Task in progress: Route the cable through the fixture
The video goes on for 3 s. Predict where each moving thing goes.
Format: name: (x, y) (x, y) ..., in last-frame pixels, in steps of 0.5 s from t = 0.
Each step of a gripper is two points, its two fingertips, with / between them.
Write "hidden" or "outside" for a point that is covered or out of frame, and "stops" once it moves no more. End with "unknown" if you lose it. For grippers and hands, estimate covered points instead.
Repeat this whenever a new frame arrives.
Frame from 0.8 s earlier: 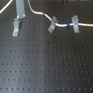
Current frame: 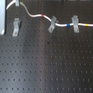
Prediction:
white cable with colored bands: (44, 16) (44, 16) (44, 16) (44, 16) (43, 17) (42, 19) (42, 21)
robot gripper: (17, 6)/(18, 6) (16, 13)/(18, 13) (14, 13)/(16, 13) (13, 13)/(14, 13) (11, 14)/(13, 13) (10, 14)/(12, 13) (9, 15)/(11, 14)

